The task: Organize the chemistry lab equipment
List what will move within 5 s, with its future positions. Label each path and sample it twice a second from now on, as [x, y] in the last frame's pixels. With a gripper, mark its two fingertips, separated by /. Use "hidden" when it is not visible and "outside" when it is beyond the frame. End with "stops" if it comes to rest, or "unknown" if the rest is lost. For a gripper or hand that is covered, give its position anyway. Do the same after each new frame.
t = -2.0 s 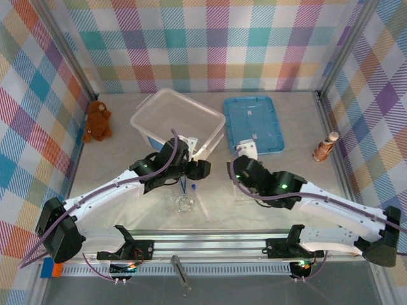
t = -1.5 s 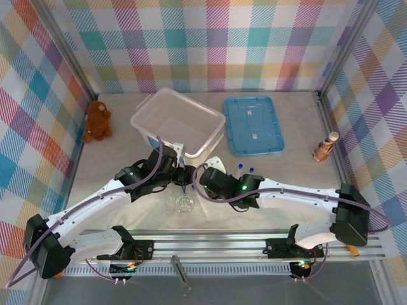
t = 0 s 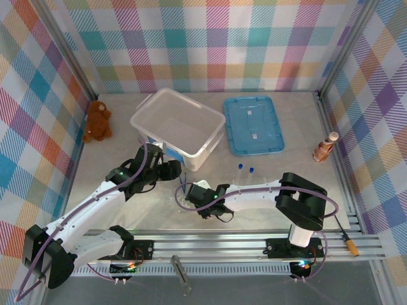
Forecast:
blue-capped test tube: hidden hidden hidden [216, 174] [217, 172] [214, 168] [212, 166] stops
robot's left gripper: [164, 167]/[177, 166] [164, 167]/[178, 165] [167, 168]/[181, 166] [175, 165]/[188, 163] [190, 159]/[200, 157] [204, 166]/[213, 166] [207, 163]/[214, 162] [210, 160]/[215, 160] stops
robot's right gripper: [204, 208]/[209, 205] [204, 207]/[208, 205] [209, 199]/[213, 197] [216, 183]/[219, 182] [218, 177]/[222, 177] [214, 173]/[217, 173] [211, 173]/[215, 173] [209, 172]/[212, 172] [207, 172]/[210, 172] stops

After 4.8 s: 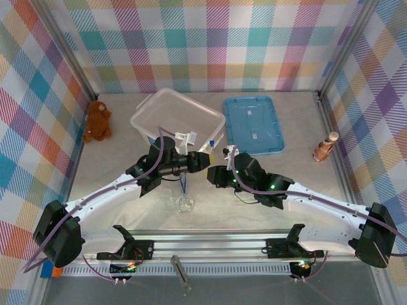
blue-capped test tube: [211, 165] [210, 166] [210, 168] [210, 169] [211, 173] [212, 174] [216, 172] [227, 171] [248, 172] [269, 173] [267, 175]
robot's left gripper: [212, 159]/[214, 159] [213, 159]/[215, 159] [211, 163]/[213, 163] [212, 163]/[214, 164] [214, 168]/[215, 169] [215, 170]/[216, 170] [214, 167]/[219, 170] [207, 158]/[216, 163] [203, 156]/[212, 161] stops
robot's right gripper: [207, 172]/[210, 172] [206, 172]/[214, 171] [224, 157]/[234, 157] [220, 153]/[229, 154] [215, 153]/[224, 155] [215, 154]/[220, 155] [217, 155]/[220, 155] [233, 147]/[237, 147] [279, 138]/[283, 138] [280, 156]/[284, 156] [273, 164]/[276, 164]

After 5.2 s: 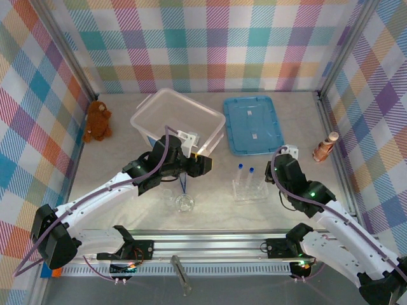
blue-capped test tube: [265, 176] [263, 176] [261, 179] [260, 182] [259, 183] [259, 184] hidden hidden hidden [259, 184] [259, 184]
robot's left gripper: [203, 158]/[212, 162] [203, 158]/[213, 162] [203, 158]/[213, 162] [202, 161]/[212, 164] [201, 162]/[211, 165] [197, 160]/[207, 164] [174, 161]/[186, 164] [165, 172]/[177, 174] [176, 189]/[187, 192] [177, 196]/[187, 199] [181, 198]/[189, 200]
robot's right gripper: [271, 164]/[275, 164] [270, 164]/[273, 164] [266, 164]/[270, 164] [260, 167]/[265, 167] [256, 171]/[267, 171] [259, 157]/[274, 158] [224, 167]/[238, 161] [203, 178]/[214, 170] [203, 173]/[213, 169] [218, 160]/[228, 158] [220, 162]/[229, 160]

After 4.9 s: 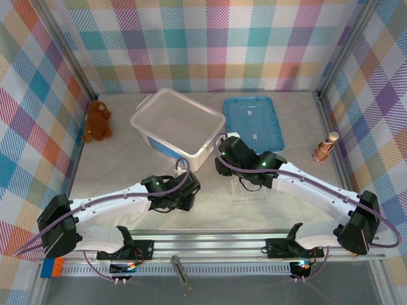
round glass flask: [184, 203] [184, 203] [184, 203] [185, 201] [190, 189] [193, 161] [192, 138] [196, 132] [199, 132] [201, 132] [203, 132]
robot's left gripper: [180, 197]/[189, 200] [181, 198]/[189, 201] [182, 199]/[187, 200] [183, 196]/[187, 197] [188, 184]/[192, 185] [188, 155]/[192, 156] [186, 131]/[190, 132] [196, 125]/[200, 126] [198, 126]/[201, 127] [201, 128]/[204, 129] [202, 128]/[205, 129]
robot's right gripper: [220, 162]/[229, 160] [220, 163]/[229, 161] [220, 164]/[229, 162] [220, 164]/[229, 162] [227, 157]/[236, 156] [233, 154]/[242, 153] [235, 153]/[243, 152] [234, 151]/[243, 150] [234, 152]/[242, 151] stops

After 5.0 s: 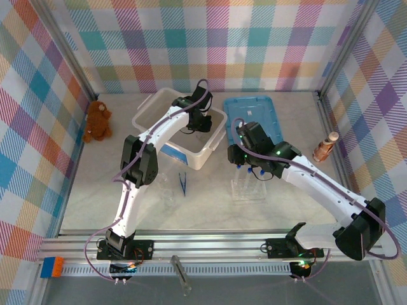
robot's left gripper: [202, 128]/[205, 129] [201, 128]/[205, 129] [199, 128]/[207, 129] [197, 118]/[207, 119] [192, 110]/[204, 111] [169, 128]/[182, 130] [162, 162]/[175, 164] [157, 186]/[170, 188] [161, 193]/[174, 194] stops
robot's right gripper: [232, 152]/[240, 152] [230, 152]/[238, 151] [229, 150]/[237, 149] [229, 150]/[237, 149] [225, 146]/[241, 144] [223, 145]/[239, 143] [221, 147]/[236, 145] [218, 149]/[234, 146] [217, 150]/[233, 147] stops

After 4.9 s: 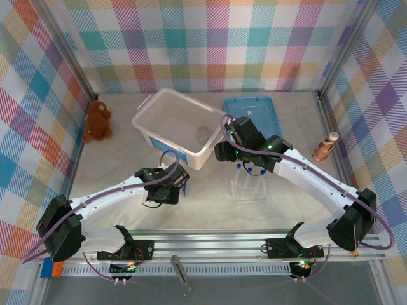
small clear beaker: hidden hidden hidden hidden hidden [169, 196] [169, 195] [170, 194] [168, 184] [167, 157] [176, 124]
robot's left gripper: [163, 195]/[173, 196] [163, 195]/[172, 196] [164, 193]/[171, 194] [164, 193]/[171, 194] [164, 193]/[173, 195] [162, 189]/[172, 191] [163, 190]/[172, 191] [164, 189]/[171, 190] [160, 175]/[168, 176] [158, 146]/[167, 147] [170, 118]/[178, 119]

